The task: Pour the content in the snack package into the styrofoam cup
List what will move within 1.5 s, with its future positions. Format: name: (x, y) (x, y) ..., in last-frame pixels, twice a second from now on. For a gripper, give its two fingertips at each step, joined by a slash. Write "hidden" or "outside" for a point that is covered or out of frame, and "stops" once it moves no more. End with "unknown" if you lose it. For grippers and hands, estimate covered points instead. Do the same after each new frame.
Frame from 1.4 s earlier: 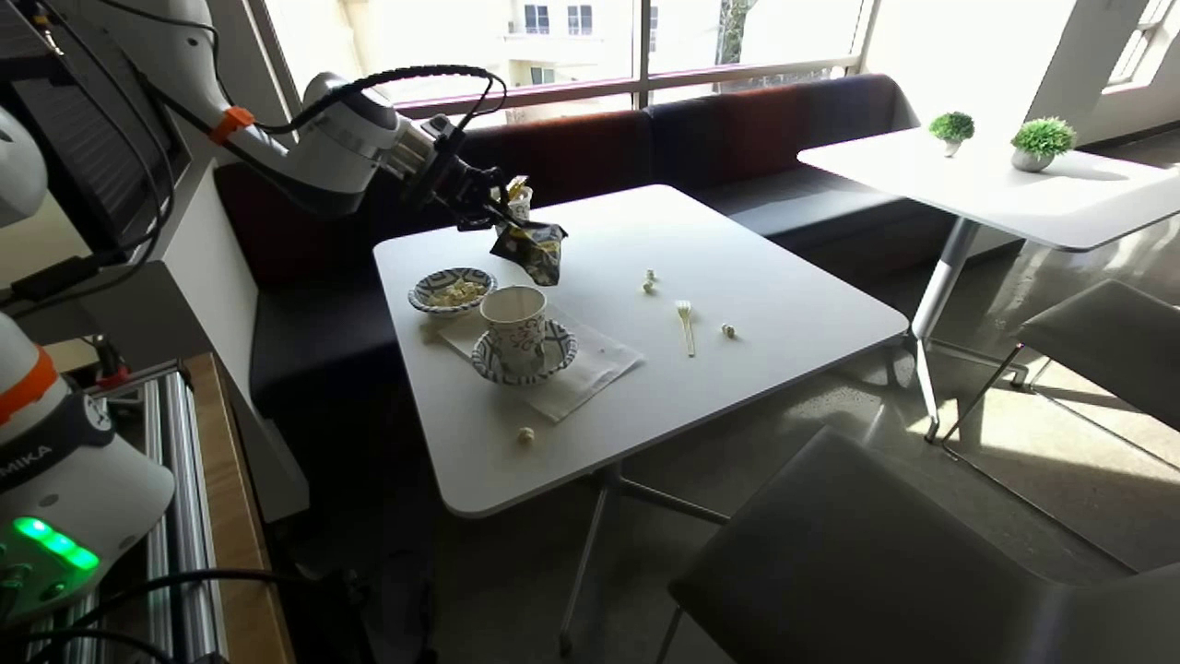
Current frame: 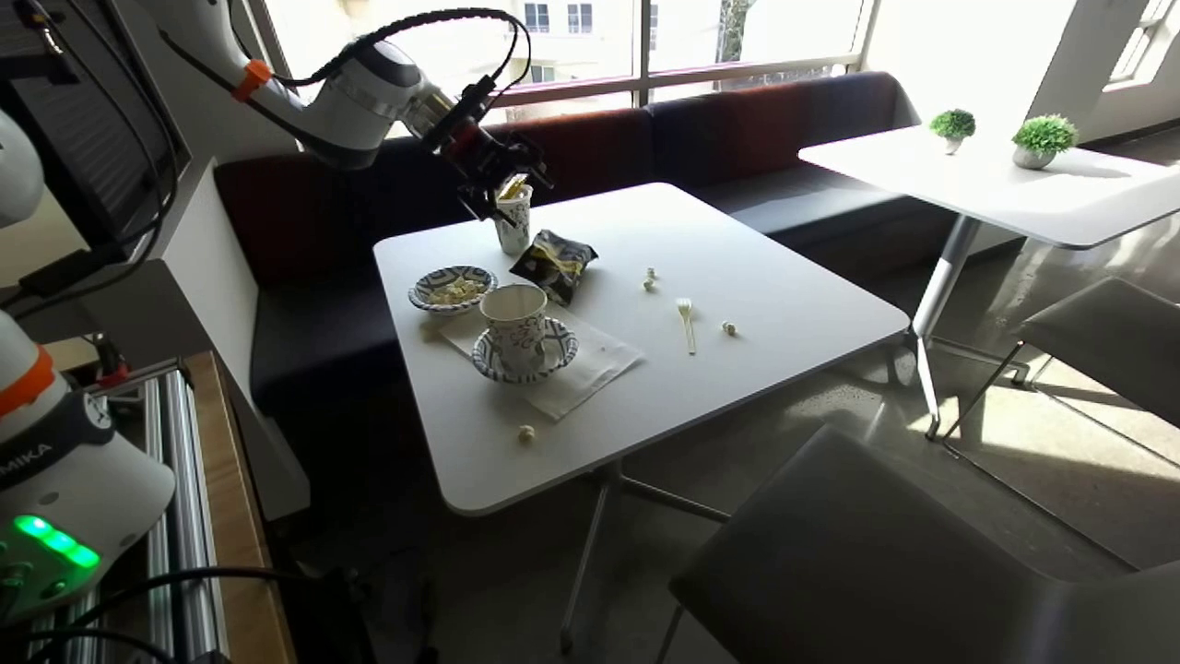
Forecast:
gripper: (550, 189)/(516, 227) (552, 164)/(506, 193) (552, 194)/(495, 215) (521, 239)/(457, 250)

